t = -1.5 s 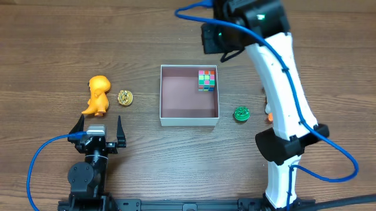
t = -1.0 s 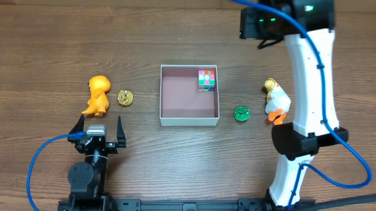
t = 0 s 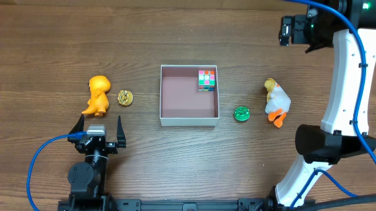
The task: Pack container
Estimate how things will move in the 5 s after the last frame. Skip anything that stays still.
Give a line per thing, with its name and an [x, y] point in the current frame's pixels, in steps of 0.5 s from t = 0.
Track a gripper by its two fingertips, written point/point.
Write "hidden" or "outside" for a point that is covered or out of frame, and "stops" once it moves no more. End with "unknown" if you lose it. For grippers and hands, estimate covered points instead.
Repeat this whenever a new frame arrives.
robot's right gripper: [280, 38]/[314, 38] [265, 77]/[294, 78] [265, 83]/[294, 84] [265, 97]/[294, 99] [267, 98]/[296, 100] [274, 97]/[302, 100] [268, 95]/[295, 98] [267, 92]/[294, 95] [265, 99]/[291, 101] [262, 107]/[288, 109] [262, 105]/[288, 107]

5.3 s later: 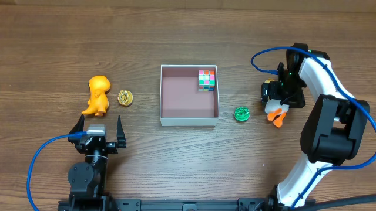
white plush duck: [276, 103] [274, 101] [278, 94] [273, 66] [243, 71] [208, 74] [201, 84] [202, 88] [203, 93] stops
robot's right gripper: [263, 104]/[287, 107] [268, 105]/[282, 106] [275, 97]/[284, 98] [268, 69]/[275, 72] [238, 74]/[246, 77] [206, 79]/[213, 80] [199, 88]/[206, 89] [199, 92]/[206, 94] [201, 98]/[207, 100] [198, 98]/[213, 101] [197, 97]/[214, 102]

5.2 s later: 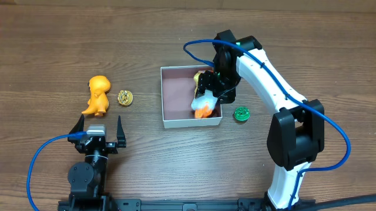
white plush duck: [204, 97] [206, 101] [206, 101] [206, 101] [206, 101] [207, 102] [209, 102] [210, 102] stops
robot's right gripper: [196, 98]/[215, 103] [193, 88]/[215, 93] [190, 85]/[212, 90] [188, 88]/[200, 90] [189, 84]/[191, 84] [193, 88]/[193, 88] [194, 87]/[194, 87] [202, 88]/[202, 88] [203, 88]/[203, 88] [203, 61]/[203, 61] [257, 70]/[257, 70]

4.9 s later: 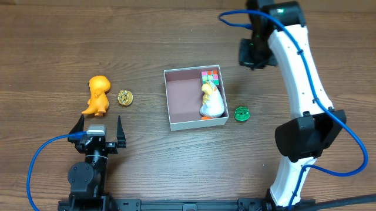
robot's right gripper: [252, 67]/[252, 67] [245, 88]/[245, 88] [239, 98]/[239, 98] [232, 103]/[232, 103] [229, 105]/[229, 105] [228, 111]/[228, 111] [222, 109]/[222, 109] [226, 106]/[226, 106] [247, 77]/[276, 85] [289, 65]/[318, 80] [351, 70]/outside

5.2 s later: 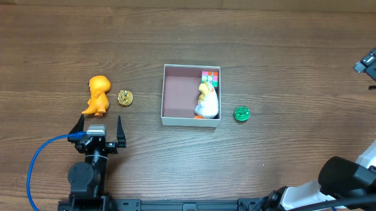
robot's left gripper: [85, 116]/[118, 117] [85, 116]/[118, 117] [81, 110]/[114, 109] [62, 88]/[105, 92] [66, 60]/[107, 64] [69, 70]/[104, 68] [73, 86]/[104, 84] [79, 95]/[108, 92] [78, 98]/[106, 96] [84, 97]/[111, 94] [85, 99]/[112, 96]
robot's right gripper: [361, 71]/outside [352, 70]/outside [349, 71]/[374, 95] stops

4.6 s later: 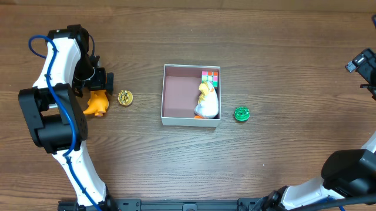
orange toy dinosaur: [98, 96] [98, 96] [98, 96] [98, 96] [98, 97] [99, 93] [96, 69] [133, 43] [175, 56] [175, 81] [177, 87]
robot's left gripper: [84, 97]/[112, 94] [85, 99]/[113, 96] [86, 99]/[111, 96] [92, 98]/[105, 97] [94, 98]/[102, 97] [99, 95]/[101, 95] [96, 74]/[99, 73] [130, 46]/[134, 46] [171, 58]/[178, 58] [174, 81]/[180, 80] [176, 86]/[186, 86]

